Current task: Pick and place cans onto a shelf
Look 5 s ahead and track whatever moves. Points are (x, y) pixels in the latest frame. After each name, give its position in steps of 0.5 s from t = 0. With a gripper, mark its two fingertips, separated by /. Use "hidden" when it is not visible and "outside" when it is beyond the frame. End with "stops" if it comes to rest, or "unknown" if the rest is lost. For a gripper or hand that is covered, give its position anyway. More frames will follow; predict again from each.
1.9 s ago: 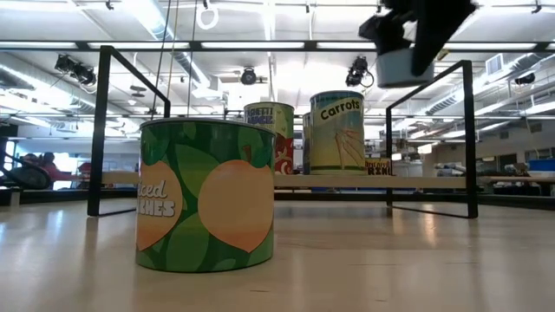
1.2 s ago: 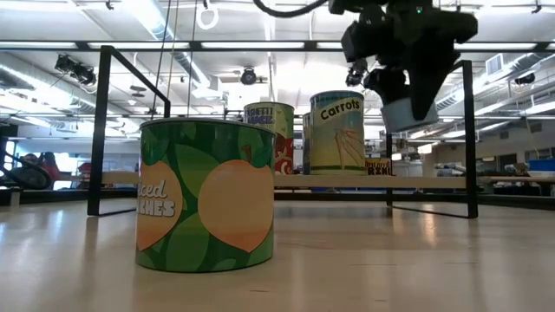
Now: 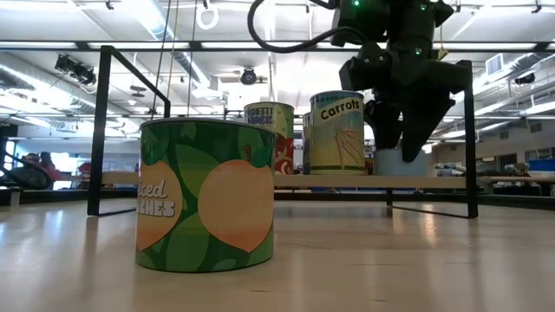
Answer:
green sliced peaches can: (206, 196) (206, 196) (206, 196) (206, 196) (206, 196) (206, 196) (211, 195) (173, 36) (191, 90) (202, 136) (199, 149)
robot's left gripper: outside outside outside outside (176, 48)/outside (230, 144)/(142, 122) (266, 174)/(212, 176) (214, 46)/(189, 12) (217, 85)/(223, 83) (213, 140)/(220, 142) (210, 146)/(213, 149)
robot's right gripper: (406, 160)/(382, 164) (397, 142)/(375, 147) (389, 46)/(370, 61) outside outside outside/(387, 27) outside/(382, 23) outside/(382, 23) outside/(379, 19) outside/(398, 2) outside/(397, 0)

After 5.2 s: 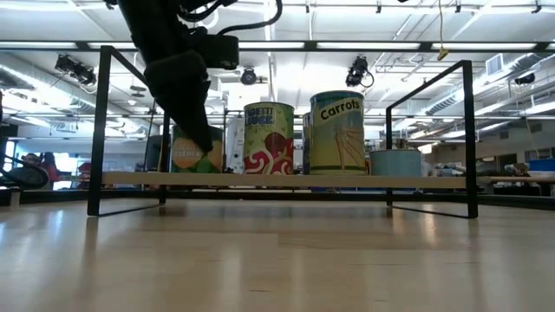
robot's left gripper: (209, 146)/(211, 150) (208, 80)/(206, 72) outside outside outside outside outside outside outside outside outside
robot's right gripper: outside/(398, 0) outside outside outside outside outside stops

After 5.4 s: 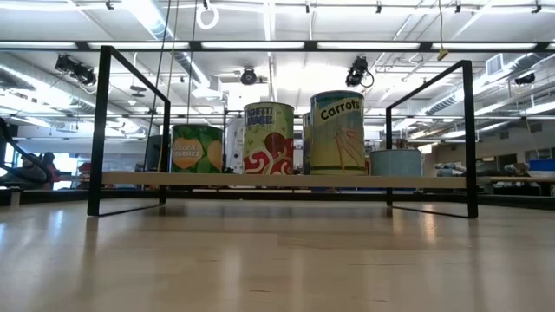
robot's left gripper: outside outside (215, 8)/outside (225, 103)/(218, 97) (213, 150)/(210, 151) (214, 152)/(209, 152) (211, 153)/(206, 152) (211, 153)/(205, 152) (215, 145)/(209, 144) (233, 78)/(230, 66) outside
robot's right gripper: outside outside outside/(339, 34) (454, 19)/(410, 53) (435, 33)/(396, 57) (432, 23)/(390, 52) (449, 14)/(401, 51) (448, 13)/(400, 51) (438, 20)/(392, 55) outside/(358, 27) outside

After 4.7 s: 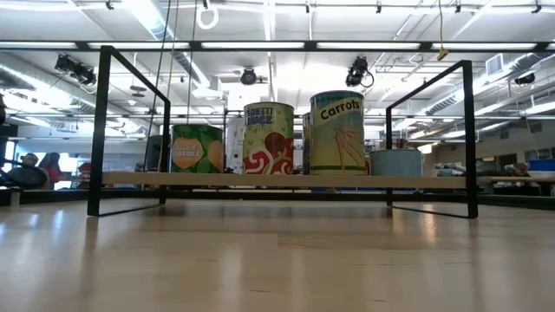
robot's left gripper: (226, 4)/outside outside (142, 26)/(136, 19) (143, 57)/(138, 51) (138, 50)/(130, 44) stops
robot's right gripper: outside outside (404, 4)/(404, 4) (453, 25)/(452, 26) (450, 51)/(449, 51) (440, 73)/(439, 74) stops

